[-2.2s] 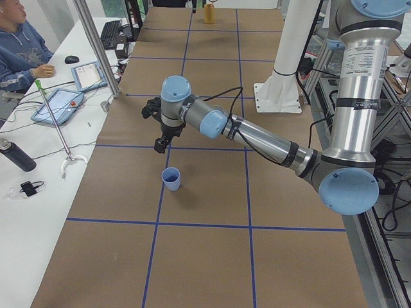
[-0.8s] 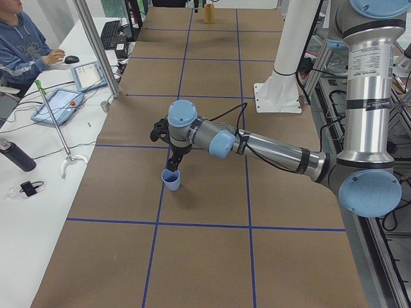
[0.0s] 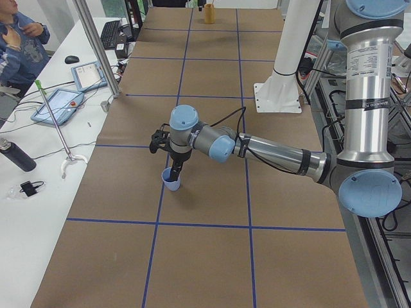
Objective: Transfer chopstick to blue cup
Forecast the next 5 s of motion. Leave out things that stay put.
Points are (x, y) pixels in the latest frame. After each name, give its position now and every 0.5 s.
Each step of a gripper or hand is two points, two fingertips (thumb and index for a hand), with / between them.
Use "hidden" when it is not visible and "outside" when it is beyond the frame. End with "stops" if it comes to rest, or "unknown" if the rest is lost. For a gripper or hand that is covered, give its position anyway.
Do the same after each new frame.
blue cup: (171, 178) (171, 178) (171, 178) (171, 175) (171, 161) (171, 147) (173, 130) (183, 98) (191, 84) (194, 87) (194, 88)
hand on the left: (12, 30)/(8, 26) outside outside outside outside outside (19, 31)/(24, 35) (21, 35)/(27, 39) (21, 35)/(27, 39) (19, 31)/(25, 36) (18, 31)/(24, 36)
hand on the right: (26, 26)/(21, 30) (12, 14)/(8, 18) (3, 6)/(0, 10) outside outside outside (23, 32)/(19, 34) (20, 41)/(15, 44) (19, 45)/(13, 49) stops
robot's left gripper: (175, 179)/(182, 160) (179, 190)/(183, 172) (175, 193)/(178, 175) (169, 195)/(172, 177) (168, 195)/(170, 178) (170, 182)/(171, 177) (171, 134)/(171, 133) (186, 93)/(186, 93) (193, 88)/(193, 88) (196, 91)/(196, 90) (196, 92)/(196, 89)
robot's right gripper: (201, 11)/(200, 6) (202, 12)/(201, 8) (202, 13)/(201, 9) (202, 13)/(201, 9) (202, 13)/(201, 9) (202, 14)/(201, 10) (202, 13)/(201, 9) (203, 3)/outside outside outside outside

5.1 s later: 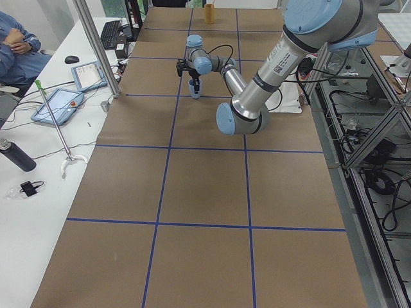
pink chopstick: hidden hidden hidden (209, 9) (208, 5) hidden hidden hidden hidden (196, 48) (197, 56)
hand on the left: (18, 31)/(24, 36) (18, 32)/(24, 37) (18, 33)/(24, 39) (18, 34)/(24, 40) (19, 35)/(24, 40) (18, 35)/(24, 40) (19, 35)/(25, 41) (23, 37)/(28, 43) (26, 39)/(31, 45) (28, 41)/(33, 46) (28, 43)/(33, 48)
hand on the right: (17, 44)/(12, 47) (18, 43)/(13, 47) (20, 43)/(14, 47) (21, 43)/(15, 46) (21, 44)/(15, 47) (22, 43)/(16, 47) (24, 43)/(18, 47) (28, 42)/(24, 47) (33, 42)/(29, 47) (35, 43)/(32, 49) (34, 47)/(31, 53)
robot's left gripper: (196, 94)/(195, 86) (195, 95)/(193, 84) (194, 95)/(193, 84) (194, 98)/(193, 87) (194, 98)/(193, 88) (194, 100)/(193, 89) (194, 102)/(193, 90) (188, 106)/(188, 92) (179, 121)/(180, 106) (175, 130)/(177, 114) (175, 131)/(177, 115)
robot's right gripper: outside outside (214, 3)/outside (213, 2)/(213, 2) outside outside outside outside (198, 16)/(199, 15) (200, 39)/(200, 39) (202, 46)/(202, 45)

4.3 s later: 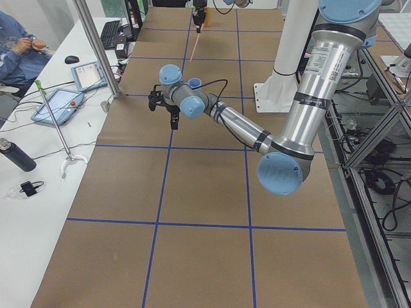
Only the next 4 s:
pink chopstick: (195, 45) (196, 53) (197, 61) (199, 69) (200, 78) stops
hand on the left: (28, 40)/(33, 46) (28, 42)/(33, 47) (28, 44)/(33, 49) (28, 45)/(33, 49) (28, 45)/(33, 49) (38, 52)/(44, 54) (45, 57)/(51, 57) stops
hand on the right: (36, 42)/(33, 47) (35, 45)/(32, 51) (33, 49)/(31, 56) (31, 51)/(28, 58) (27, 51)/(23, 58) (35, 49)/(30, 54) (40, 48)/(36, 51) stops
robot's left gripper: (176, 129)/(177, 113) (175, 131)/(177, 115) (175, 131)/(177, 115) (175, 131)/(177, 115) (175, 132)/(177, 116) (173, 140)/(176, 124) (168, 156)/(174, 139) (159, 172)/(168, 154) (158, 175)/(167, 157)
robot's right gripper: (199, 33)/(199, 33) (201, 43)/(202, 43) (201, 51)/(202, 51) (199, 58)/(199, 58) (193, 49)/(199, 47) (188, 25)/(194, 24) (192, 12)/(195, 8) (199, 2)/outside (200, 1)/outside

